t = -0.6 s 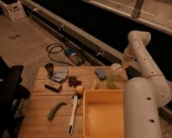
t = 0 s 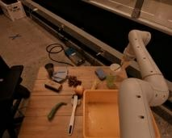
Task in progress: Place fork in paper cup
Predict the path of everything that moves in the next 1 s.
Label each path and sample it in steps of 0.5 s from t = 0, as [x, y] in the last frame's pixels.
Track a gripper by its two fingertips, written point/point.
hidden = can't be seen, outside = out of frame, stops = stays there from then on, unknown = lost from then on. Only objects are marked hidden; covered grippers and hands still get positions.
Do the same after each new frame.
robot's right gripper: [123, 69]/[122, 65] [125, 72]/[122, 61] [126, 72]/[122, 59]

